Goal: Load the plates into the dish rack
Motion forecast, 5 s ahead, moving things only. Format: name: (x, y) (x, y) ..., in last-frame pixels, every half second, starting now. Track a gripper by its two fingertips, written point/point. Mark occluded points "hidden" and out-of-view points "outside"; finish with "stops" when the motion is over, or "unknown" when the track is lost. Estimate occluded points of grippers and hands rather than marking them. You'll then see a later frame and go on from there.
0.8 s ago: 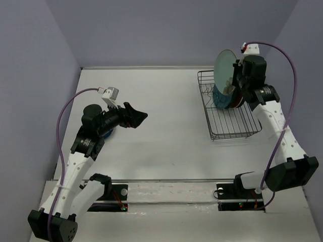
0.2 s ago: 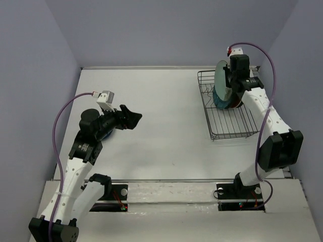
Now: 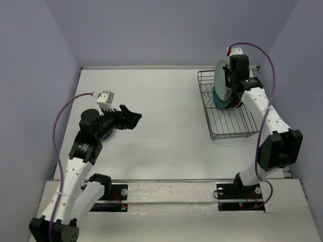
pale green round plate: (223, 81) (221, 84) (219, 88) stops
dark blue leaf-shaped plate: (97, 129) (97, 129) (97, 129) (97, 129) (97, 129) (97, 129) (97, 129) (102, 121) (113, 115) (121, 111) (127, 112)
robot's left gripper: (127, 113)/(141, 114) (126, 112)/(140, 114) (124, 112)/(138, 112) (119, 118)/(132, 112) (78, 118)/(92, 106) (75, 126)/(90, 117) (81, 124)/(91, 119) (86, 124)/(90, 123) (100, 120)/(103, 118) (109, 117)/(110, 117) (116, 119)/(116, 119)
robot's right gripper: (232, 79)/(234, 79) (229, 84)/(231, 84) (225, 87)/(226, 87) (217, 82)/(230, 83) (189, 82)/(206, 80) (180, 108)/(194, 102) (177, 109)/(191, 103) (175, 111)/(189, 105) (167, 118)/(180, 111) (161, 120)/(174, 114) (154, 122)/(166, 118)

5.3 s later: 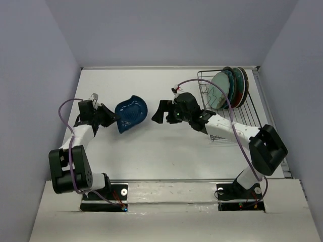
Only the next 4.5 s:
dark blue leaf-shaped plate: (131, 113) (143, 111) (153, 109) (186, 86) (219, 66) (216, 88) (214, 91) (210, 92) (209, 94) (209, 94)
robot's left gripper: (119, 117)/(119, 116) (131, 113)/(131, 113) (136, 117)/(143, 112) (129, 117)/(140, 118) (129, 119)/(141, 121) (131, 120)/(144, 123) (134, 121)/(146, 125) (134, 122)/(146, 125) (132, 121)/(145, 123) (127, 107)/(140, 111)
robot's right gripper: (152, 119)/(165, 118) (146, 114)/(157, 114) (155, 111)/(157, 111) (191, 80)/(195, 80) (226, 66)/(230, 66) (221, 80)/(225, 79) (219, 85)/(223, 85) (215, 87)/(218, 86) (211, 75)/(227, 74) (220, 100)/(237, 94)

